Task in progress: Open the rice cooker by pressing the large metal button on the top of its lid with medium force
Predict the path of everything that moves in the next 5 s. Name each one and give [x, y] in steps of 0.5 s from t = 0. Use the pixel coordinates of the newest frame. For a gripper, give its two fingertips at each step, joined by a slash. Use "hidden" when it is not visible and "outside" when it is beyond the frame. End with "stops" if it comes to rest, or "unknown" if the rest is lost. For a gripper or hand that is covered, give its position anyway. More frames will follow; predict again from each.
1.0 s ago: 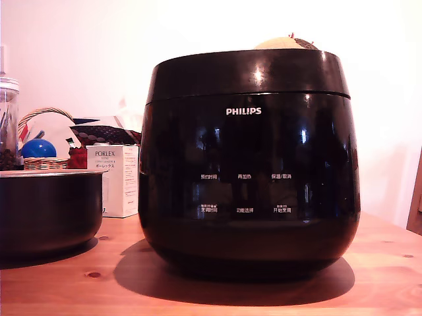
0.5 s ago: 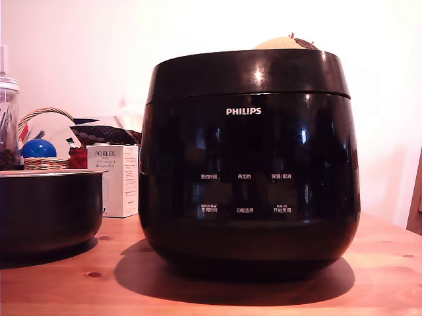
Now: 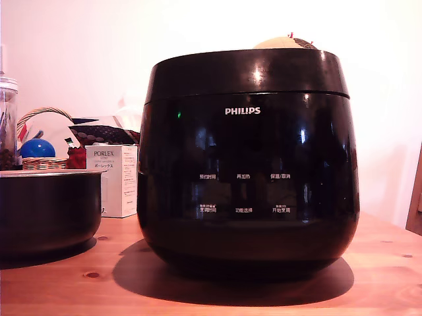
black rice cooker lid: [248, 74] [248, 74] [248, 74] [248, 74] [248, 74] [248, 74] [248, 74] [248, 74] [248, 71] [247, 60] [246, 48]
black robot gripper: outside outside outside outside outside [252, 48]/[249, 50] [256, 55]/[253, 56] [250, 57]/[247, 58] [250, 57]/[247, 58] outside outside

